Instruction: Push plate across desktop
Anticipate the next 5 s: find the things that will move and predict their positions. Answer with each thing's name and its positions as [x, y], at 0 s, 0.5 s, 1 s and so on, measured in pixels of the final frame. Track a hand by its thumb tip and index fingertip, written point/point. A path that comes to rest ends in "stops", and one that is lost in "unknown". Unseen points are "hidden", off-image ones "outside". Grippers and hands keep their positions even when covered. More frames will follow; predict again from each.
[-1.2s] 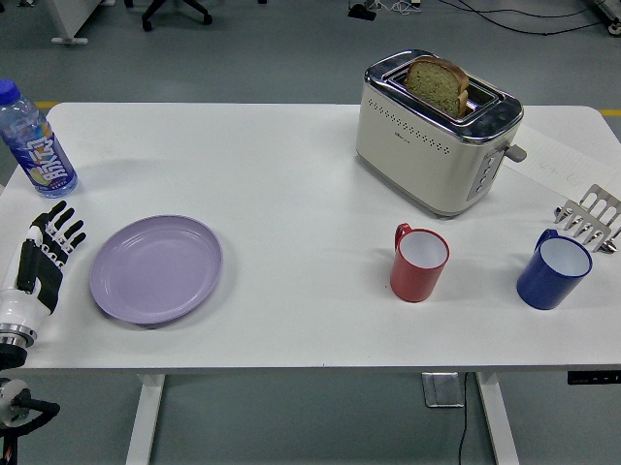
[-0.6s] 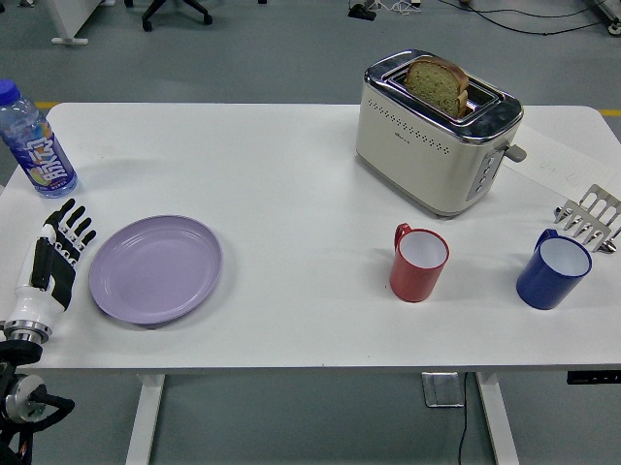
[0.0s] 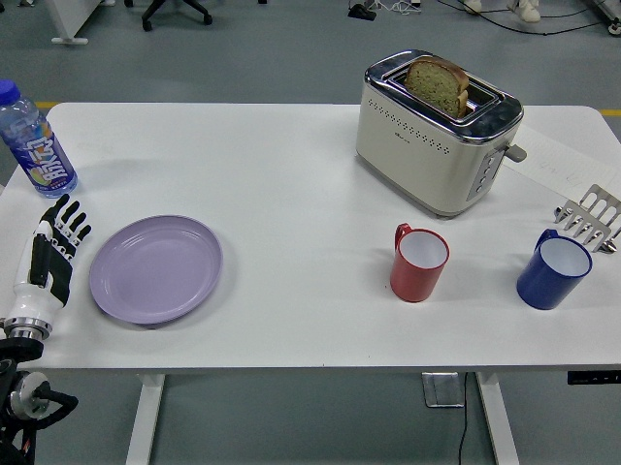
purple plate: [155, 269] [156, 269] [173, 268] [192, 268] [210, 272] [231, 281] [250, 289] [263, 295] [268, 298] stops
black and white robot hand: [52, 208]/[67, 196] [74, 213]/[89, 201] [97, 211]/[113, 200] [120, 213]/[138, 202] [141, 214]/[160, 204] [164, 217]/[185, 206] [185, 220]/[206, 209] [200, 221]/[223, 211] [201, 214]/[225, 204] [170, 199]/[193, 189] [95, 191]/[117, 180]

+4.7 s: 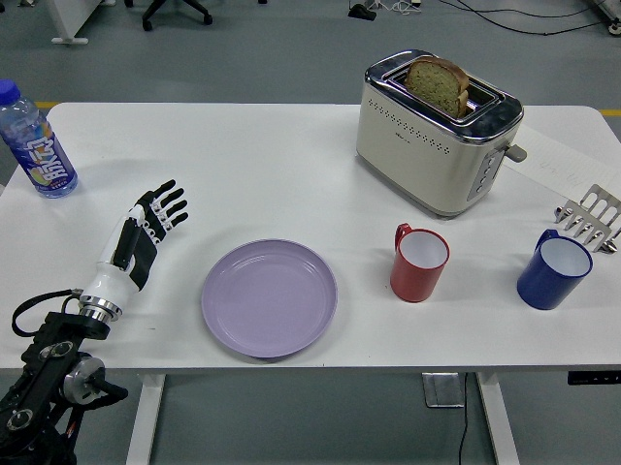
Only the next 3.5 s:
black and white robot hand: [151, 193]/[174, 182] [57, 189]/[80, 178] outside [0, 196]/[19, 186] [1, 197]/[25, 187] [5, 196]/[32, 191] [7, 199]/[34, 193] [10, 201]/[36, 195]

